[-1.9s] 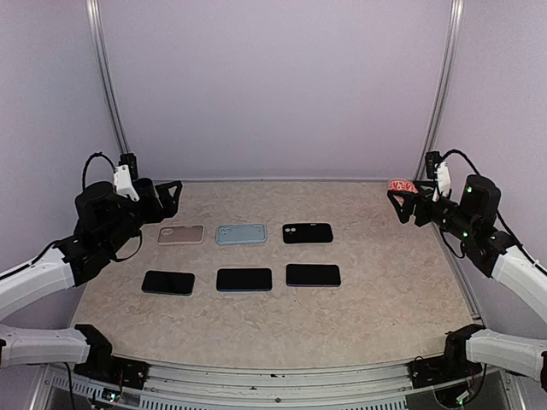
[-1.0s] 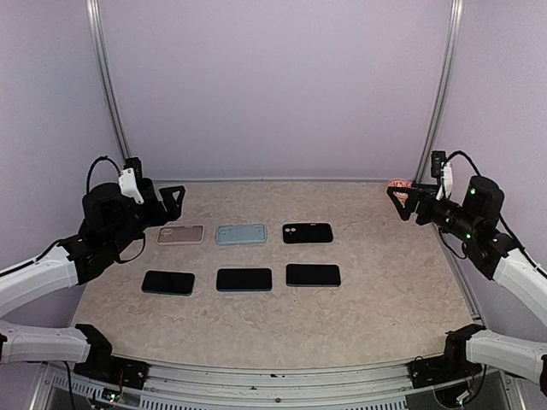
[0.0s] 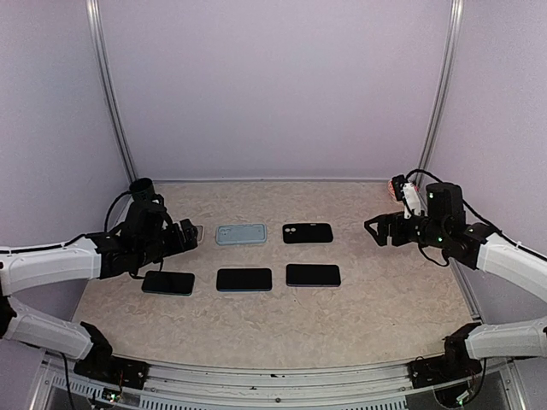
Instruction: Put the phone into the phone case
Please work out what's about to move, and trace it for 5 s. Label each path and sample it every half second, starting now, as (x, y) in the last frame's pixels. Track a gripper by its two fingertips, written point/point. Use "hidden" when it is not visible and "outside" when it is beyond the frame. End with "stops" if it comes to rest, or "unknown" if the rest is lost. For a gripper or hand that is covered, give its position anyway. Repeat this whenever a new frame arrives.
robot's left gripper: (165, 240)/(196, 230) (161, 247)/(191, 235) (152, 259)/(181, 245) (134, 266)/(162, 249) (133, 273)/(161, 257) (142, 268)/(172, 255) (150, 264)/(180, 252) (152, 262)/(182, 249) stops
robot's right gripper: (365, 224)/(391, 218) (338, 248)/(362, 233) (310, 272)/(330, 247) (294, 280)/(312, 252) (294, 279)/(312, 249) (311, 274)/(324, 242) (311, 286)/(318, 256) (319, 287)/(327, 259) (317, 286)/(324, 261) (313, 288)/(321, 264) (313, 289)/(321, 268)

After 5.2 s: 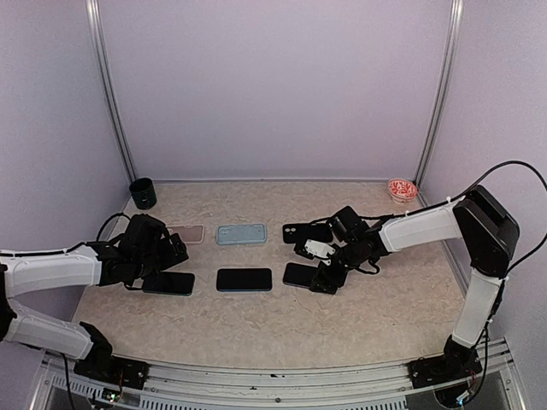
black phone: (310, 277) (304, 283) (302, 285) (302, 285) (306, 285) (307, 282) (298, 275) (292, 270) (292, 269) (292, 270) (287, 268)
robot's left gripper: (155, 261)/(184, 247) (157, 261)/(186, 247) (161, 257)/(190, 243) (168, 256)/(197, 242) (184, 254)/(214, 244) (214, 251)/(242, 246) (242, 253)/(265, 253) (266, 258)/(282, 259) (277, 263)/(282, 264) (282, 264)/(283, 264) (272, 263)/(273, 264)
robot's right gripper: (312, 290)/(320, 269) (306, 298)/(316, 276) (306, 302)/(316, 280) (305, 301)/(315, 282) (310, 300)/(321, 280) (311, 300)/(322, 277) (304, 291)/(315, 266) (297, 289)/(308, 262) (296, 287)/(307, 260) (296, 289)/(310, 258) (295, 274)/(318, 238)

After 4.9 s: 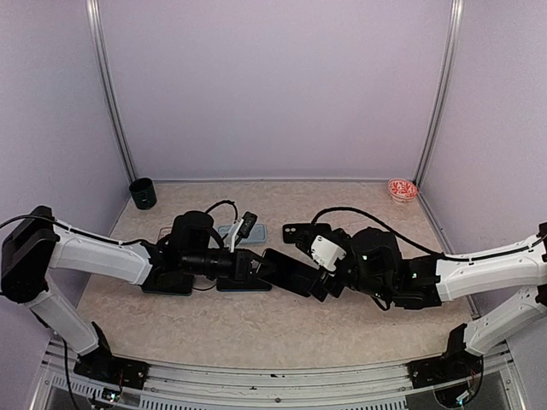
black phone: (288, 272) (280, 248) (282, 242) (286, 234) (294, 222) (301, 222) (305, 219) (308, 222) stops
robot's left gripper: (273, 267)/(274, 268) (261, 246)/(262, 247) (262, 240)/(263, 240) (267, 229)/(268, 229) (277, 221)/(278, 221) (282, 220)/(282, 221) (287, 220)/(288, 220) (288, 221)/(289, 222) (288, 222)/(288, 222) (281, 219)/(283, 221) (253, 202)/(263, 201)
robot's right gripper: (296, 276)/(318, 240) (299, 254)/(324, 220) (308, 233)/(327, 218) (309, 231)/(321, 222) (311, 226)/(318, 218) (309, 225)/(310, 220) (309, 224)/(309, 222) (309, 226)/(309, 224) (310, 225)/(310, 225) stops

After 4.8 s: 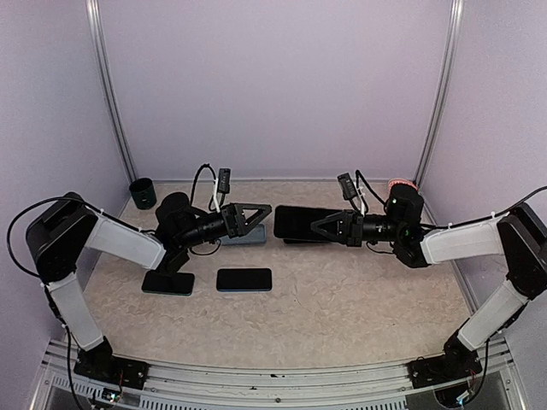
black phone: (309, 224) (313, 225) (316, 226) (323, 223) (324, 226) (324, 228) (322, 230) stops
robot's left gripper: (263, 209)/(270, 209) (236, 201)/(253, 197) (188, 192)/(216, 183) (188, 218)/(216, 212) (189, 230)/(212, 227) (194, 235)/(212, 233) (197, 235)/(209, 234) (202, 235)/(203, 235) (198, 238)/(198, 238) (213, 237)/(214, 237) (240, 260)/(241, 260)
robot's right gripper: (312, 226)/(311, 226) (316, 227)/(316, 226) (318, 230)/(319, 230) (326, 225)/(326, 225) (326, 229)/(327, 228) (326, 229)/(327, 229) (324, 232)/(325, 232) stops

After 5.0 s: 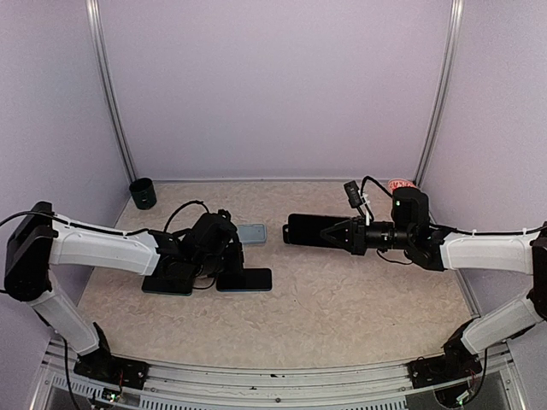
black phone: (320, 231) (316, 238) (312, 245) (306, 253) (296, 259) (292, 257) (288, 264) (276, 267) (263, 269) (255, 273) (252, 277)
pink phone case: hidden hidden hidden (233, 282) (233, 282) (233, 282) (234, 282) (237, 283) (241, 284) (246, 285) (250, 286)
robot's left gripper: (238, 257)/(238, 256) (258, 278)/(260, 278) (248, 268)/(271, 266) (205, 262)/(230, 256) (197, 261)/(225, 255) (200, 270)/(225, 265) (209, 275)/(232, 269) (212, 280)/(232, 273) (213, 284)/(232, 276) (216, 285)/(235, 277) (220, 287)/(238, 279)
robot's right gripper: (321, 233)/(322, 233) (323, 234)/(324, 233) (324, 233)/(325, 233) (308, 254)/(308, 254) (295, 264)/(296, 264) (290, 255)/(291, 255) (286, 267)/(286, 267) (276, 270)/(277, 270) (260, 268)/(261, 268) (255, 277)/(256, 277) (253, 278)/(254, 279)

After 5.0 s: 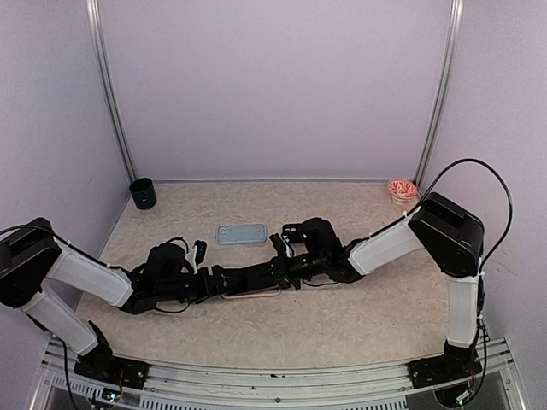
black phone: (252, 278) (254, 280) (254, 280) (254, 282) (252, 283) (251, 281) (251, 281) (258, 281) (265, 269) (272, 268) (276, 271)
pink phone case: (250, 286) (252, 286) (253, 288) (255, 290) (256, 291) (255, 287) (255, 287) (259, 287) (266, 272) (272, 269) (276, 271)
robot's left gripper: (220, 288)/(238, 280) (219, 287)/(238, 279) (224, 284)/(244, 277) (227, 284)/(247, 277) (226, 293)/(247, 285) (228, 294)/(249, 286) (228, 293)/(250, 285) (227, 287)/(251, 279) (226, 272)/(251, 266) (247, 264)/(266, 263) (262, 271)/(277, 275)
robot's right gripper: (254, 279)/(255, 280) (258, 280)/(258, 280) (256, 282)/(257, 282) (257, 283)/(258, 284) (258, 284)/(259, 285) (257, 284)/(257, 285) (256, 283)/(257, 284) (261, 284)/(261, 285) (267, 269)/(267, 269) (276, 273)/(276, 272) (281, 274)/(281, 273)

